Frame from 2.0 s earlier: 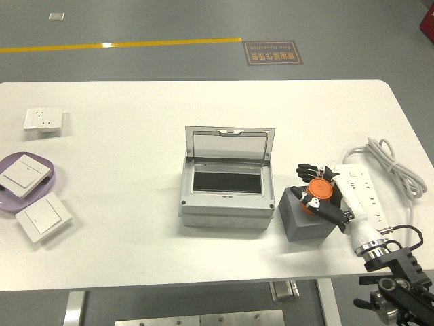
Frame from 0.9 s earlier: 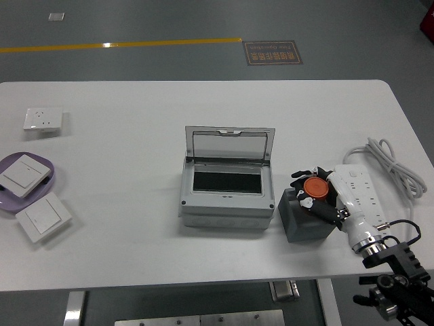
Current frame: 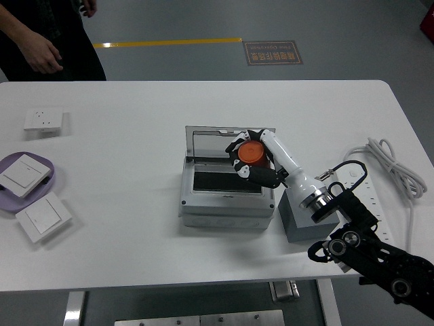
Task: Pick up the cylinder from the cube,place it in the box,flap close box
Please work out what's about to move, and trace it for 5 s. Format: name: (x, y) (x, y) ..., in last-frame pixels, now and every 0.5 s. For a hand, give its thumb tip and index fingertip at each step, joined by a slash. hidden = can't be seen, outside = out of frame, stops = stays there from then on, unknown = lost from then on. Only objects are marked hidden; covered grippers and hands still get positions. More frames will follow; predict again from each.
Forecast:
orange cylinder: (255, 158) (205, 162) (220, 179) (217, 181) (209, 184) stops
transparent box flap: (229, 144) (229, 144) (230, 145) (226, 141) (222, 135) (221, 138) (221, 142) (221, 145) (221, 146) (222, 146) (221, 152)
black and white robot hand: (231, 154)/(227, 150) (180, 169)/(175, 167) (202, 192)/(195, 170) (192, 188)/(188, 168) (177, 180)/(174, 163) (182, 163)/(180, 148) (195, 130)/(193, 114) (204, 114)/(202, 98) (209, 121)/(209, 105) (212, 138)/(211, 123) (210, 153)/(207, 137)
human hand on the left: (60, 58)/(62, 69) (130, 63)/(132, 75) (174, 90)/(176, 102) (194, 118)/(182, 140) (194, 125)/(183, 148) (188, 126)/(184, 144) (185, 129)/(185, 138) (180, 137)/(183, 143) (183, 144)/(179, 154) (191, 146)/(177, 160) (191, 143)/(178, 160)
human hand on the right: (86, 13)/(90, 16) (193, 35)/(197, 37) (219, 84)/(224, 94) (251, 130)/(276, 154) (248, 133)/(267, 158) (254, 131)/(264, 154) (256, 133)/(255, 146) (262, 135)/(256, 148) (263, 137)/(264, 160) (256, 138)/(269, 166) (251, 141)/(269, 156)

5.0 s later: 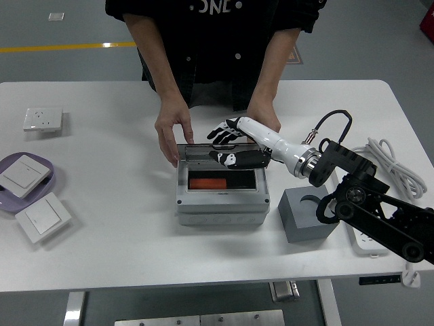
transparent box flap: (221, 152) (221, 162) (222, 174) stops
black and white robot hand: (210, 153)/(207, 137) (207, 171)/(203, 154) (221, 162)/(218, 147) (289, 121)/(286, 107) (324, 99)/(323, 80) (325, 100)/(336, 69) (321, 123)/(322, 98) (312, 111)/(329, 76) (349, 84)/(334, 75) (383, 69)/(356, 67) (393, 65)/(358, 80)
human hand on the left: (191, 143)/(178, 160) (192, 143)/(178, 162) (169, 126)/(145, 145) (49, 50)/(52, 63) outside outside outside outside outside outside outside
human hand on the right: (251, 141)/(269, 156) (252, 143)/(272, 159) (252, 134)/(268, 160) (176, 83)/(184, 91) outside outside outside outside outside outside outside

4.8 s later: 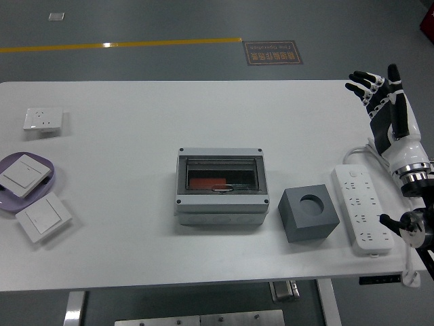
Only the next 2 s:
black and white robot hand: (392, 65)/(355, 73) (394, 64)/(362, 92) (391, 64)/(364, 106) (382, 66)/(352, 95) (374, 67)/(342, 74)

